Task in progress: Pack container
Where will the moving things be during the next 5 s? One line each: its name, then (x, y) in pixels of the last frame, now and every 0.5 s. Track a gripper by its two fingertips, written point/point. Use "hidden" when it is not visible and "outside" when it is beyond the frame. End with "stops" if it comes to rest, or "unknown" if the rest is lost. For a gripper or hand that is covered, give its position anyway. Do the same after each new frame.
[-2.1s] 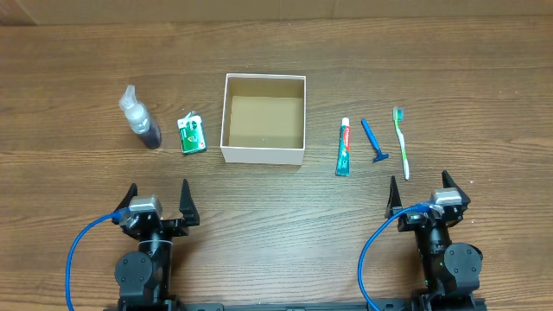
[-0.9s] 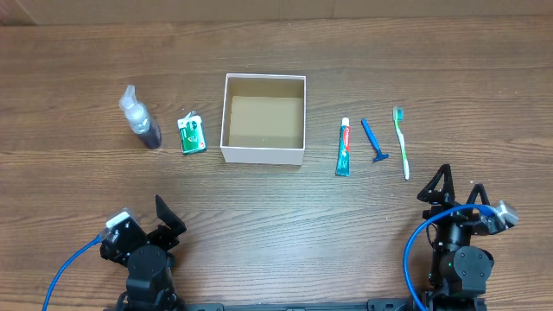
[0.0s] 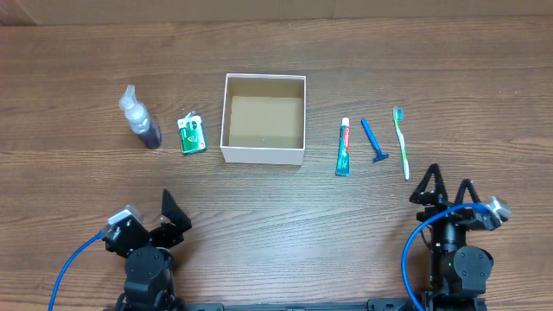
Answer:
clear pump bottle with dark liquid: (141, 120) hidden hidden hidden (141, 120) (145, 117) (150, 113) stops
robot's left gripper: (126, 213)/(165, 192) (141, 193)/(187, 184) (144, 128)/(197, 124) (62, 142)/(113, 118) (96, 117)/(140, 104) (127, 120)/(159, 116) (137, 120)/(146, 119) (132, 128)/(154, 124) (135, 122)/(156, 108) (123, 105)/(148, 82) (134, 115)/(152, 95)
robot's right gripper: (432, 166)/(463, 181) (394, 173)/(427, 177) (408, 115)/(451, 131) (403, 128)/(445, 143) (403, 128)/(445, 143) (402, 131)/(445, 147) stops

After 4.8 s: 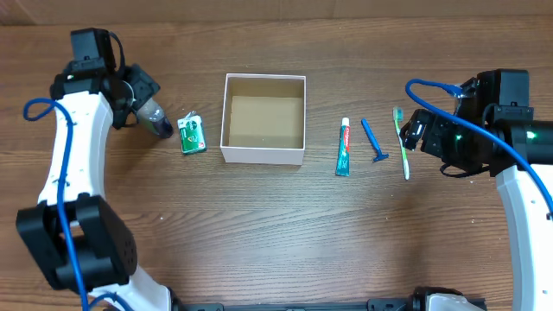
clear pump bottle with dark liquid: (151, 111) (151, 111) (153, 118) (178, 86) (228, 71) (240, 94) (239, 105) stops
robot's left gripper: (128, 112)/(150, 88) (141, 117)/(156, 100) (143, 116)/(155, 106) (168, 85)/(184, 80) (233, 62)/(252, 64) (237, 100)/(254, 102) (217, 96)/(249, 95) (180, 81)/(228, 79) (160, 128)/(200, 119) (181, 146)/(209, 140) (183, 140)/(200, 137)

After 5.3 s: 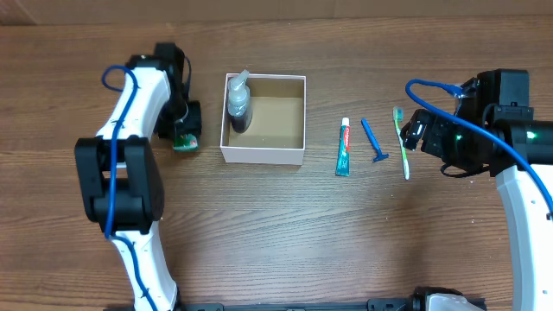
green soap packet: (185, 132) (189, 90) (255, 109) (282, 114) (283, 128) stops
teal and red toothpaste tube: (344, 148) (344, 148) (344, 148) (344, 148) (344, 148) (344, 148) (344, 148) (344, 148) (352, 148) (346, 132) (277, 124)
robot's left gripper: (179, 137)/(197, 135) (182, 90)/(204, 90) (257, 110)/(275, 113) (274, 117)/(293, 118) (270, 99)/(307, 99) (169, 90)/(225, 88) (42, 129)/(93, 97) stops
robot's right gripper: (403, 134)/(446, 150) (403, 134)/(446, 150) (403, 134)/(446, 150) (403, 134)/(446, 150) (403, 133)/(446, 149) (390, 116)/(429, 130) (338, 142)/(376, 148) (336, 142)/(359, 148) (353, 147)/(359, 148) (349, 117)/(355, 117) (270, 117)/(276, 114)

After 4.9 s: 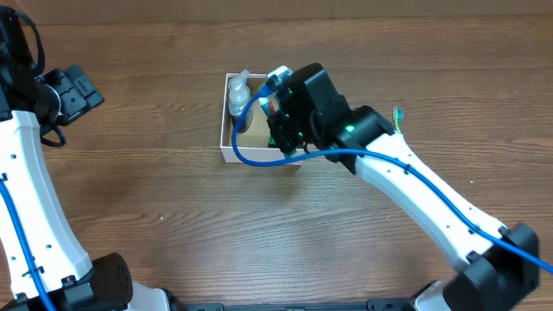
teal and red toothpaste tube: (277, 124) (275, 126) (251, 129) stops
blue razor: hidden hidden hidden (373, 141) (373, 142) (352, 136) (264, 112) (253, 138) stops
green and white toothbrush: (402, 143) (402, 143) (402, 143) (402, 143) (402, 143) (402, 143) (402, 143) (402, 143) (402, 143) (398, 142) (342, 126)
robot's right gripper: (272, 120)/(277, 117) (258, 123)/(285, 105) (357, 83)/(399, 84) (366, 124)/(393, 129) (361, 141)/(370, 142) (363, 120)/(365, 120) (265, 118)/(274, 114) (342, 88)/(375, 87) (390, 116)/(415, 123) (398, 139)/(399, 140) (340, 95)/(341, 94)

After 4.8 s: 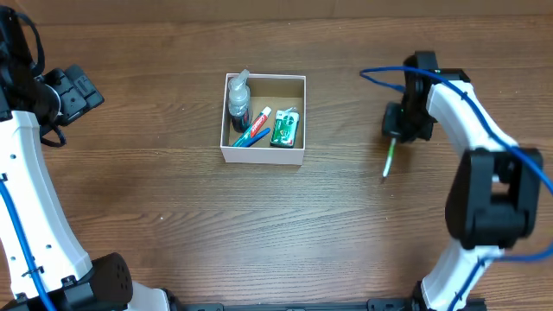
green and white toothbrush: (393, 142) (266, 104) (284, 118) stops
robot's left gripper: (42, 132)/(91, 99) (42, 132)/(91, 99) (42, 132)/(91, 99) (42, 132)/(91, 99) (42, 132)/(91, 99) (42, 132)/(91, 99) (42, 132)/(91, 99) (42, 132)/(91, 99) (42, 132)/(91, 99) (74, 124)/(128, 106) (122, 189)/(170, 179)
robot's right gripper: (393, 133)/(393, 133) (266, 103)/(267, 102) (267, 118)/(299, 98) (300, 116)/(347, 97) (442, 97)/(508, 95) (412, 173)/(462, 175) (404, 190)/(450, 193) stops

